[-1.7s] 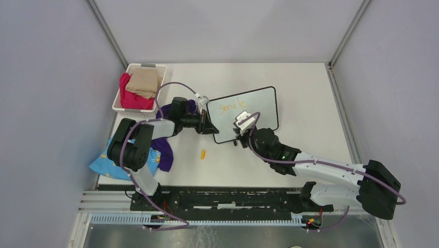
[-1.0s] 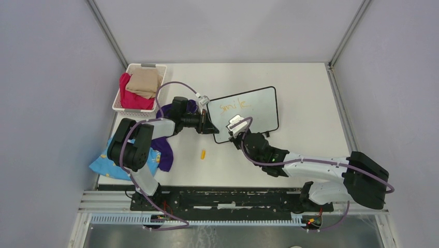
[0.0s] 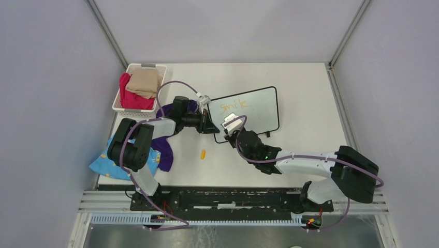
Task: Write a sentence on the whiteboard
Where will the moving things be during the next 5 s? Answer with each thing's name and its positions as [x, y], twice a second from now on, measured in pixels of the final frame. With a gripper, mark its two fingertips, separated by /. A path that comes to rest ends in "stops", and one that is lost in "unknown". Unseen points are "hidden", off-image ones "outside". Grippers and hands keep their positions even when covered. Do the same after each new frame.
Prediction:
white marker pen: [227, 133] [226, 134] [225, 135] [226, 135] [229, 133] [232, 131] [233, 129] [232, 128] [236, 132] [239, 132] [236, 131]
robot's right gripper: [228, 128]/[229, 127] [226, 128]/[228, 127] [228, 130]/[229, 129] [229, 131]/[230, 130] [227, 134]/[228, 133] [230, 130]/[232, 129] [233, 124]/[235, 123] [233, 124]/[234, 123] [235, 130]/[236, 129] [238, 131]/[239, 130] [233, 128]/[235, 127]

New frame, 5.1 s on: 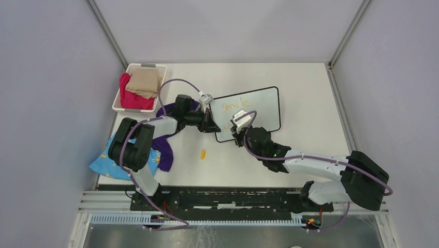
white marker pen: [235, 130] [235, 129] [239, 128] [245, 129] [244, 127] [242, 127] [244, 130] [244, 128] stops
robot's right gripper: [232, 128]/[234, 127] [233, 128]/[235, 127] [238, 126]/[239, 125] [243, 125]/[244, 124] [241, 124]/[243, 124] [239, 125]/[241, 125] [242, 130]/[243, 129] [242, 123]/[243, 122] [241, 122]/[243, 122] [244, 127]/[246, 126] [245, 125]/[247, 125]

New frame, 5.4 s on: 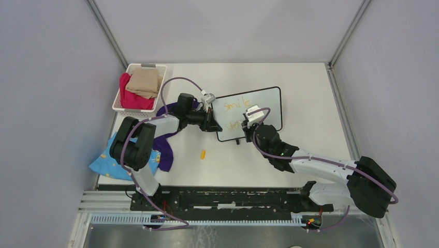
white marker pen: [246, 124] [247, 125] [250, 127] [250, 123] [250, 125] [251, 130] [251, 131] [260, 123] [256, 123] stops
robot's right gripper: [243, 122]/[245, 122] [245, 124]/[246, 123] [248, 126]/[249, 125] [248, 119]/[250, 119] [248, 123]/[250, 122] [248, 130]/[249, 130] [248, 131]/[249, 130] [258, 121]/[259, 120] [254, 121]/[255, 120] stops

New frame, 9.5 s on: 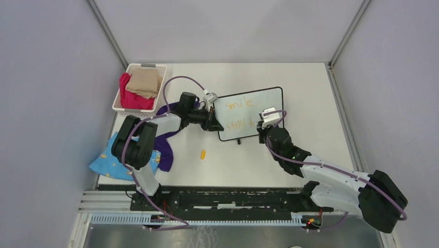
white marker pen: [261, 125] [262, 127] [263, 125] [263, 123] [264, 122] [264, 122] [265, 121] [267, 122] [269, 125] [272, 122] [273, 113]
robot's right gripper: [259, 124]/[260, 124] [260, 127]/[261, 127] [261, 124]/[263, 123] [262, 122]/[264, 122] [262, 126]/[264, 126] [262, 124]/[263, 124] [263, 121]/[265, 120] [265, 121]/[267, 121] [267, 125]/[269, 125] [270, 121]/[272, 120] [271, 112]/[273, 112]

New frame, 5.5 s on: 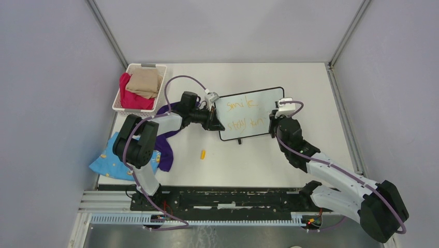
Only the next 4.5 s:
white marker pen: [274, 114] [274, 116] [274, 118] [274, 120] [273, 119] [273, 121] [274, 123] [275, 124] stops
robot's right gripper: [272, 114]/[273, 114] [272, 117]/[274, 117] [273, 124]/[274, 124] [272, 122]/[274, 121] [271, 120]/[273, 120] [269, 123]/[271, 123] [271, 125]/[272, 125] [273, 126]/[275, 126] [274, 122]/[276, 122] [274, 120]/[275, 120]

